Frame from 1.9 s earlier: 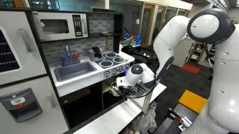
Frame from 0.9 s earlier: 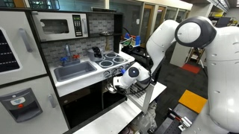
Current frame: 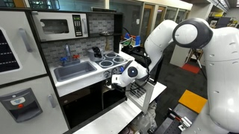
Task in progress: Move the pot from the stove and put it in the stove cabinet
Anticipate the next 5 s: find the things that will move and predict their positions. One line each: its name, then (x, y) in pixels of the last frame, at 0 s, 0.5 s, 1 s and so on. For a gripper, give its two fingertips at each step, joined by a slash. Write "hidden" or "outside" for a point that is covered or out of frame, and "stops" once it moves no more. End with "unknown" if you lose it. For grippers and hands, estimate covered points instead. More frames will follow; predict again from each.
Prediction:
gripper: (115, 89)/(115, 89) (115, 88)/(115, 88) (116, 89)/(116, 90) (115, 89)/(116, 89) (115, 88)/(116, 89) (114, 86)/(116, 89) (112, 83)/(117, 90) (112, 82)/(117, 90) (113, 82)/(118, 91) (114, 80)/(119, 89) (115, 79)/(121, 88)

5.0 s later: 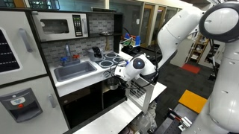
gripper: (115, 79)/(121, 88) (120, 88)/(127, 97) (120, 93)/(128, 101) (114, 90)/(123, 98) (116, 71)/(125, 77) (126, 58)/(136, 63) (128, 56)/(137, 61) (129, 55)/(138, 61) (137, 57)/(144, 64) (146, 57)/(149, 66) (154, 62)/(155, 72)

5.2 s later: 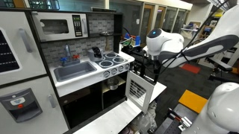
grey oven door with window: (139, 92) (139, 92) (139, 92) (139, 92) (139, 92) (138, 92) (134, 93) (128, 94) (125, 94) stops
gripper: (156, 63)/(156, 73) (158, 63)/(157, 72) (159, 67)/(156, 76) (156, 69)/(153, 77) (152, 74)/(148, 81) (150, 75)/(146, 82) (146, 77)/(142, 84) (136, 75)/(132, 83) (127, 86)/(126, 95) (132, 94)/(134, 104) (135, 84)/(135, 93)

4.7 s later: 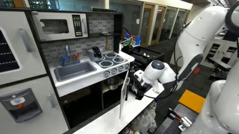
gripper: (135, 89)/(136, 99) (133, 80)/(132, 89) (129, 74)/(128, 83) (128, 71)/(127, 80) (128, 70)/(128, 79) (131, 79)/(133, 89) (137, 82)/(140, 92) (139, 84)/(142, 94) (135, 87)/(137, 97) (131, 86)/(132, 96) (128, 84)/(128, 94)

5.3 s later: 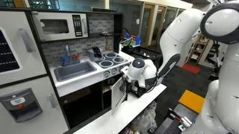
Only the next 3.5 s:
grey oven door with window: (119, 93) (117, 92) (115, 90) stops
gripper: (126, 82)/(126, 92) (124, 80)/(124, 89) (123, 79)/(123, 89) (122, 79)/(122, 88) (124, 81)/(125, 91) (133, 81)/(133, 91) (138, 72)/(138, 82) (142, 57)/(141, 66)

